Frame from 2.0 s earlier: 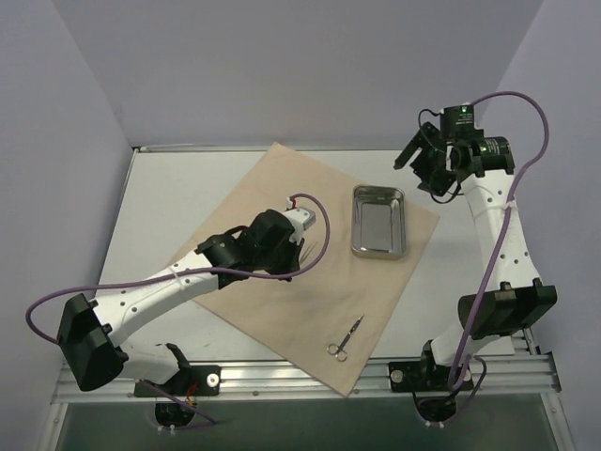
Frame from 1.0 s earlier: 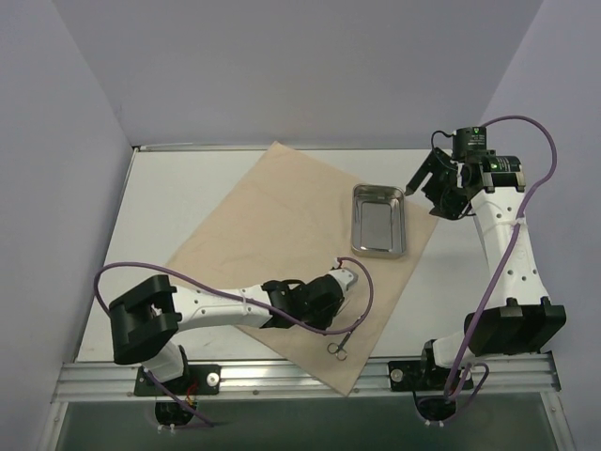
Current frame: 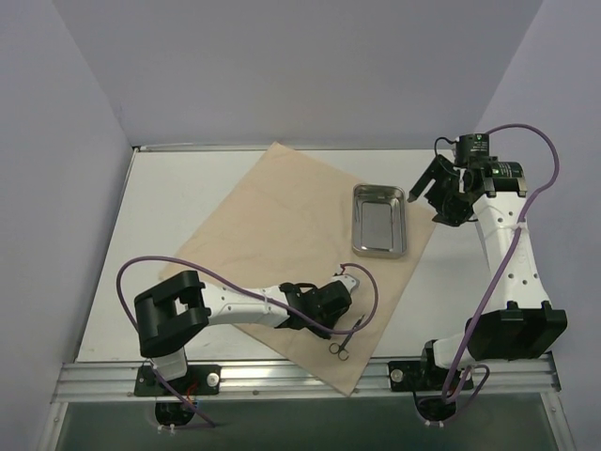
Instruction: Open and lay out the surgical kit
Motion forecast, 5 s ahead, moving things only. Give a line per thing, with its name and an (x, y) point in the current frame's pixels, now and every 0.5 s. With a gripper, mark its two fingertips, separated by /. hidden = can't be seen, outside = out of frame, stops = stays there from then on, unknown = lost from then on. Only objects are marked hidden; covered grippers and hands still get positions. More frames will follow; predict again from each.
steel tweezers: (392, 222) (392, 222) (392, 222) (392, 222) (392, 222) (392, 221) (390, 218) (386, 213) (360, 199) (311, 235) (309, 266)
left gripper: (328, 326)/(331, 324) (318, 336)/(340, 300) (278, 262)/(292, 245) (268, 257)/(281, 243) (267, 257)/(279, 245) (267, 257)/(279, 245) (266, 255)/(279, 244) (265, 251)/(278, 242) (266, 242)/(281, 236) (261, 227)/(272, 223) (259, 249)/(272, 243)
right gripper: (409, 200)/(433, 221) (407, 194)/(428, 211) (374, 195)/(391, 204) (369, 197)/(387, 204) (366, 203)/(388, 209) (372, 208)/(392, 214) (378, 208)/(392, 213) (379, 206)/(386, 208) (360, 200)/(364, 202) (313, 239)/(317, 242) (316, 269)/(318, 272)

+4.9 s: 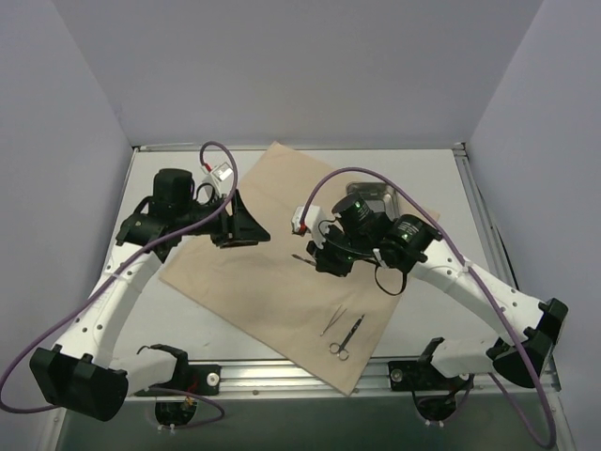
steel tweezers: (309, 262) (307, 294) (310, 325) (309, 324) (306, 322) (304, 318) (299, 306) (299, 288) (311, 297) (319, 307) (322, 309)
left gripper: (257, 244)/(270, 238) (272, 281)/(284, 276) (289, 312)/(297, 304) (293, 319)/(302, 310) (293, 323)/(302, 315) (295, 325)/(300, 318) (294, 315)/(297, 310) (293, 299)/(296, 295) (304, 309)/(307, 306) (312, 318)/(315, 316) (314, 320)/(317, 318)
right gripper: (316, 265)/(318, 269) (316, 294)/(318, 298) (322, 322)/(324, 326) (321, 321)/(323, 325) (317, 319)/(319, 323) (315, 314)/(318, 319) (307, 315)/(337, 324) (335, 257)/(365, 258) (361, 228)/(386, 230) (373, 221)/(397, 225) (375, 221)/(399, 226)

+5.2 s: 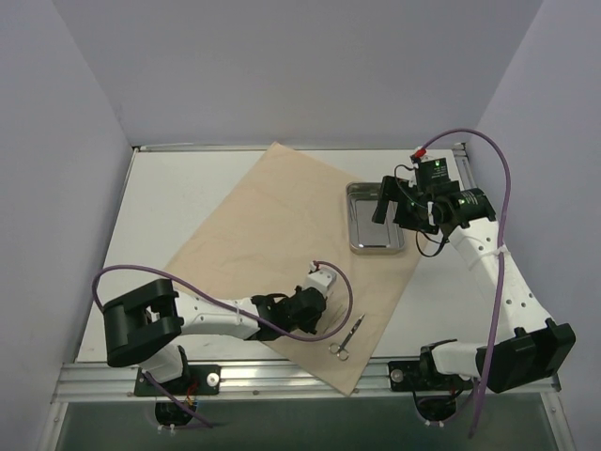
steel tweezers: (356, 216) (356, 216) (356, 216) (356, 216) (356, 216) (356, 216) (356, 216) (356, 216) (356, 216) (347, 222) (329, 234)
left gripper: (316, 320)/(318, 319) (316, 320)/(319, 319) (316, 321)/(321, 318) (311, 324)/(319, 315) (299, 314)/(310, 296) (269, 259)/(281, 241) (255, 248)/(269, 231) (254, 248)/(267, 232) (253, 247)/(266, 231) (254, 248)/(268, 233) (256, 251)/(271, 239)
right gripper: (376, 222)/(399, 226) (375, 222)/(398, 226) (374, 222)/(397, 225) (372, 220)/(395, 224) (368, 212)/(391, 217) (362, 206)/(380, 209) (356, 207)/(370, 209) (353, 207)/(365, 208) (354, 208)/(361, 208) (345, 215)/(348, 216) (326, 229)/(329, 231)

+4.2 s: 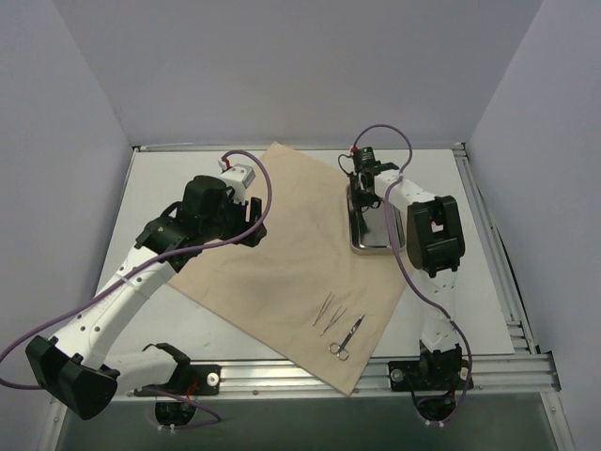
steel tweezers: (357, 216) (339, 228) (321, 239) (307, 272) (302, 300) (300, 312) (298, 311) (286, 292) (267, 244) (266, 209) (270, 209)
left gripper: (253, 246)/(267, 230) (255, 249)/(270, 236) (257, 252)/(273, 242) (256, 268)/(269, 261) (270, 296)/(277, 291) (287, 311)/(291, 306) (287, 312)/(290, 308) (276, 296)/(278, 292) (260, 252)/(260, 248) (258, 218)/(258, 214) (263, 217)/(262, 213)
right gripper: (355, 208)/(359, 208) (336, 222)/(339, 223) (317, 236)/(320, 238) (303, 268)/(306, 272) (297, 296)/(301, 300) (293, 308)/(297, 312) (292, 307)/(295, 311) (294, 286)/(304, 290) (296, 237)/(317, 245) (284, 210)/(302, 229) (278, 199)/(293, 217)

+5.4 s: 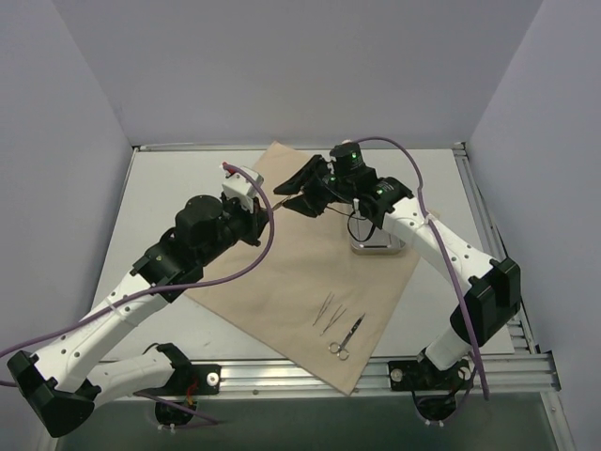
steel tweezers: (273, 209) (275, 205) (277, 193) (282, 199) (292, 222) (304, 256) (316, 291) (316, 298) (314, 300) hidden hidden
left gripper: (267, 216)/(266, 212) (265, 207)/(283, 222) (258, 200)/(275, 213) (270, 208)/(284, 215) (283, 231)/(294, 234) (296, 265)/(303, 266) (309, 299)/(312, 297) (310, 305)/(313, 303) stops
right gripper: (274, 192)/(284, 205) (275, 189)/(279, 193) (275, 174)/(279, 179) (278, 183)/(283, 187) (304, 187)/(313, 193) (347, 188)/(362, 200) (390, 189)/(412, 206) (394, 193)/(417, 211) stops

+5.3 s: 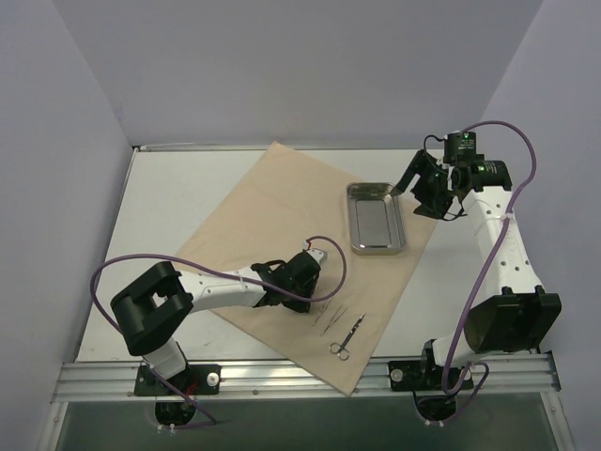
left gripper: (306, 306)/(309, 305) (305, 307)/(312, 308) (303, 309)/(315, 305) (294, 301)/(310, 273) (271, 258)/(285, 244) (256, 249)/(269, 238) stops
right gripper: (392, 195)/(414, 212) (392, 195)/(414, 212) (391, 194)/(414, 212) (386, 196)/(407, 211) (371, 203)/(389, 212) (366, 198)/(381, 206) (364, 198)/(379, 210) (366, 198)/(383, 214) stops

